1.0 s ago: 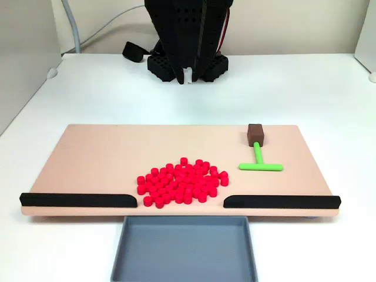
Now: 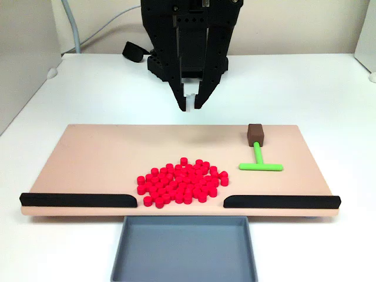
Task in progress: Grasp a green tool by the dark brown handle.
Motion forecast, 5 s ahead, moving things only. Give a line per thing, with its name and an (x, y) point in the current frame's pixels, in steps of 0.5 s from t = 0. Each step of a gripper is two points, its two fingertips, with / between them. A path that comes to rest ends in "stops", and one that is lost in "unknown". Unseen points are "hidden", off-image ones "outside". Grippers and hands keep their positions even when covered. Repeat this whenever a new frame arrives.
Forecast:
gripper: (189, 112)/(189, 112) (196, 107)/(196, 107) (211, 102)/(211, 102) (235, 97)/(235, 97) (248, 98)/(248, 98) (247, 99)/(247, 99) (248, 101)/(257, 101) (244, 102)/(264, 103) (242, 111)/(263, 112) (243, 121)/(265, 122) (242, 129)/(262, 130)

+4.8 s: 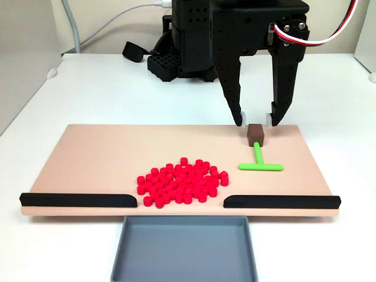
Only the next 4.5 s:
green T-shaped tool with brown handle: (258, 149) (258, 149) (258, 149) (256, 149) (254, 149) (257, 144) (225, 102) (178, 99) (155, 106) (162, 109)
gripper: (243, 127)/(263, 128) (241, 130)/(261, 131) (241, 135)/(261, 136) (241, 136)/(262, 137) (240, 136)/(259, 137) (244, 133)/(254, 133) (222, 90)/(232, 90) (170, 85)/(180, 85) (144, 93)/(154, 94) (153, 97)/(163, 98)

